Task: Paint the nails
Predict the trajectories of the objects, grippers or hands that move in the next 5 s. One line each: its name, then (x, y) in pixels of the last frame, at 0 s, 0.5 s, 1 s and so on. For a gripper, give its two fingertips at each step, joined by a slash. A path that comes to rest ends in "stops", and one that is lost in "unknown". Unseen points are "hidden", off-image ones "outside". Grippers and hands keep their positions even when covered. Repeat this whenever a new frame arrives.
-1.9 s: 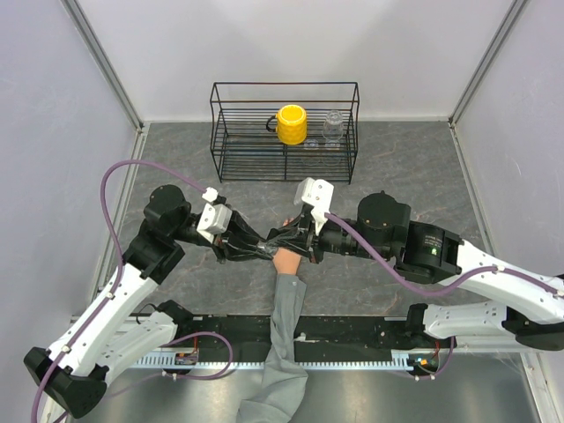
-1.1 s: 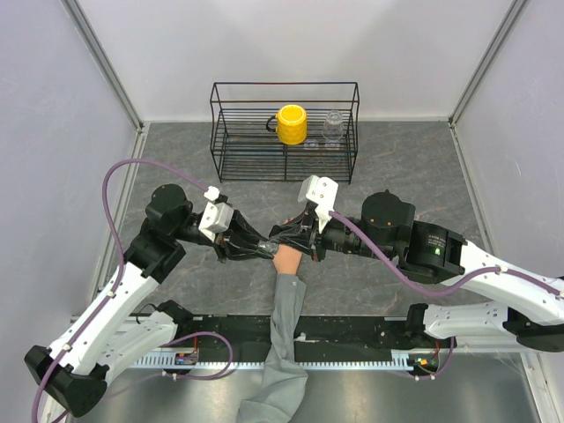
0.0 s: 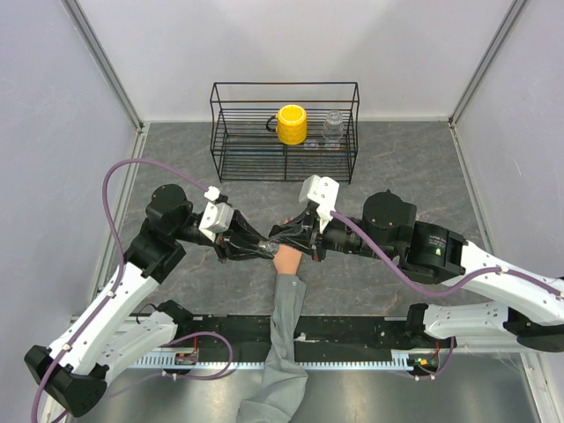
clear nail polish bottle: (268, 247) (268, 246) (268, 245) (269, 243) (268, 231) (267, 207) (264, 184) (262, 170) (262, 164) stops
black brush cap: (275, 232) (276, 231) (277, 231) (276, 228) (284, 213) (306, 196) (322, 192) (312, 204) (307, 215) stops
robot's left gripper: (275, 250)/(274, 255) (276, 249)/(275, 254) (276, 248)/(275, 253) (276, 248)/(275, 253) (275, 234)/(275, 238) (267, 204)/(268, 208) (277, 187)/(279, 190) (274, 175)/(277, 178) (268, 166)/(270, 169) stops
robot's right gripper: (273, 231)/(273, 231) (275, 231)/(275, 231) (274, 230)/(274, 230) (274, 230)/(274, 230) (280, 214)/(280, 214) (314, 172)/(314, 172) (319, 200)/(319, 200) (307, 212)/(307, 212) (308, 217)/(308, 217) (307, 222)/(307, 222) (307, 223)/(307, 223)

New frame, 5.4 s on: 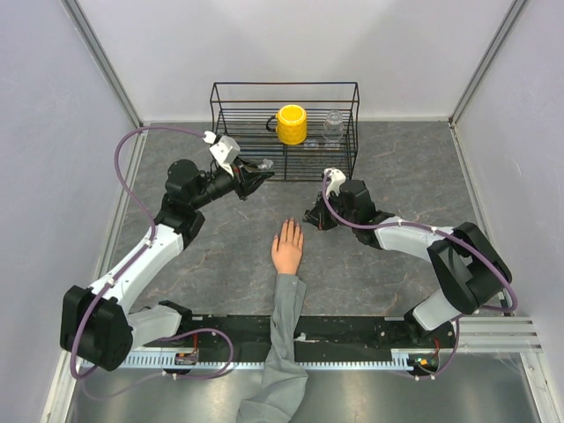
clear nail polish bottle: (265, 165) (266, 150) (266, 147) (269, 137) stops
robot's left gripper: (271, 167)/(273, 170) (270, 152)/(272, 154) (269, 144)/(272, 146) (274, 140)/(277, 142) stops

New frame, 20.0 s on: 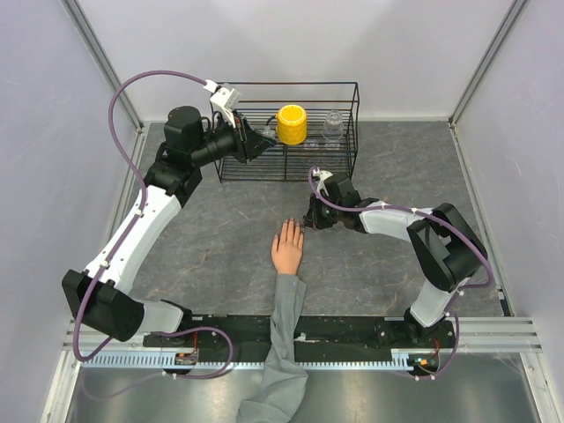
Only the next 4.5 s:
clear nail polish bottle: (267, 133) (267, 132) (266, 131) (276, 181) (281, 218) (279, 228) stops
black brush cap: (306, 220) (305, 220) (309, 189) (329, 166) (316, 192) (295, 209) (285, 210) stops
robot's left gripper: (273, 139)/(275, 141) (272, 139)/(275, 140) (272, 138)/(274, 140) (277, 179)/(279, 181) (288, 227)/(288, 230) (285, 231)/(285, 235) stops
robot's right gripper: (306, 224)/(306, 224) (305, 225)/(305, 225) (310, 203)/(310, 203) (333, 151)/(333, 151) (311, 205)/(311, 205) (295, 209)/(295, 209) (285, 211)/(285, 211) stops

